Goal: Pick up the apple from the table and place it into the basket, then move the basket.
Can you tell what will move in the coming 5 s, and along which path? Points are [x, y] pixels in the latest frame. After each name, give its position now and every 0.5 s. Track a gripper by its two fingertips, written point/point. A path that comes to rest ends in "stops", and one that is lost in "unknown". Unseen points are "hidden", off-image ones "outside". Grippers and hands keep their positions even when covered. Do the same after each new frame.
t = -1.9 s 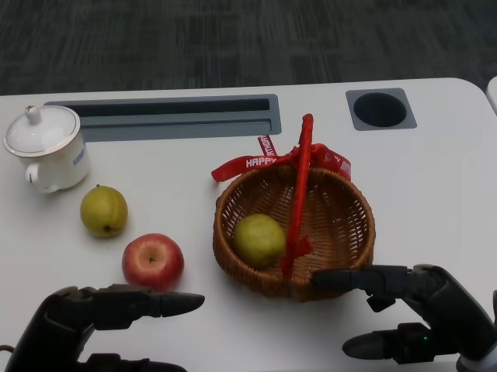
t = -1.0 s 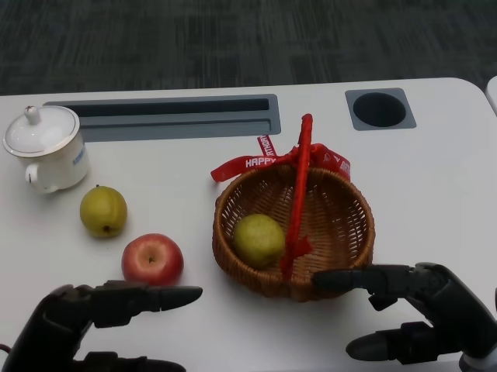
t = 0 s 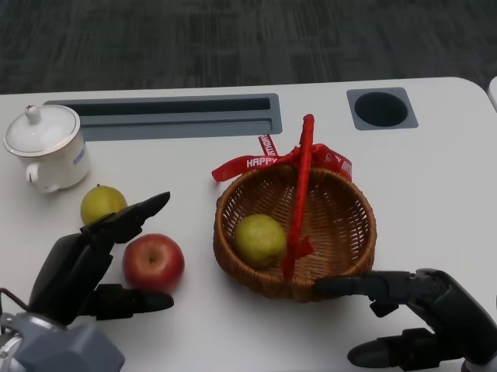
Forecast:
red apple: [153, 264] [151, 253] [168, 258] [179, 236] [192, 202] [214, 190] [251, 211] [311, 232] [324, 235] stops
left gripper: [169, 195]/[173, 301] [165, 198]/[172, 291] [177, 208]/[193, 291] [181, 183]/[207, 270] [195, 147]/[222, 243] [218, 131]/[239, 233] [255, 146]/[257, 251] [268, 142]/[258, 264] [248, 128]/[241, 266] [200, 162]/[196, 281] [186, 193]/[176, 294]
right gripper: [315, 286]/[348, 356] [317, 288]/[350, 359] [318, 291]/[352, 363] [316, 289]/[350, 361] [315, 291]/[349, 363] [314, 295]/[348, 365] [313, 301]/[347, 369] [313, 304]/[347, 370] [326, 268]/[358, 339] [339, 235]/[373, 303] [323, 239]/[362, 300]

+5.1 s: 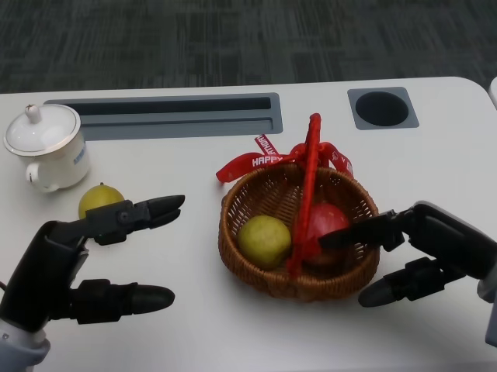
red apple: [322, 234] [313, 215] [343, 222] [326, 217] [325, 195] [361, 169] [414, 153] hidden hidden hidden hidden
wicker basket with red handle: [299, 227] [297, 218] [328, 232] [311, 221] [305, 194] [338, 162] [392, 146] [418, 140] [425, 140] [431, 140] [436, 141]
round green pear: [263, 242] [263, 237] [304, 257] [289, 252] [281, 217] [314, 179] [360, 152] [383, 142] [390, 143] [396, 143] [404, 145]
left gripper: [185, 198]/[174, 297] [192, 209]/[181, 305] [195, 206]/[186, 299] [194, 204]/[188, 296] [189, 214]/[188, 304] [183, 261]/[181, 335] [171, 332]/[165, 361] [177, 357]/[168, 370] [193, 352]/[183, 370] [209, 347]/[197, 370] [216, 340]/[203, 370]
right gripper: [318, 242]/[359, 301] [301, 229]/[342, 274] [318, 287]/[360, 326] [309, 273]/[347, 308] [303, 232]/[328, 268] [328, 194]/[342, 232] [373, 166]/[384, 205] [396, 144]/[407, 187] [404, 125]/[417, 175] [412, 107]/[427, 163] [433, 112]/[442, 172]

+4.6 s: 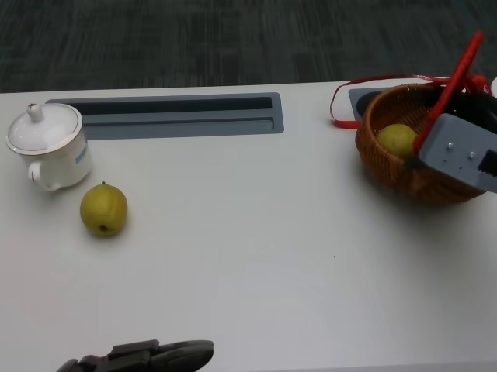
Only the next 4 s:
wicker basket with red handle: [433, 140] [437, 141] [441, 141] [446, 140] stops
round green pear: [398, 143] [406, 145] [414, 146] [417, 141] [417, 139] stops
left gripper: [213, 346]/[200, 370] [217, 339]/[204, 370] [221, 332]/[208, 370] [226, 327]/[213, 370] [226, 326]/[212, 370] [225, 324]/[212, 370] [218, 315]/[205, 370] [200, 295]/[189, 364] [182, 275]/[173, 358]
right gripper: [414, 103]/[429, 160] [438, 115]/[445, 175] [463, 126]/[460, 189] [459, 139]/[464, 202] [414, 170]/[435, 227] [369, 200]/[406, 253] [330, 223]/[375, 278] [300, 235]/[341, 299] [270, 247]/[306, 321]

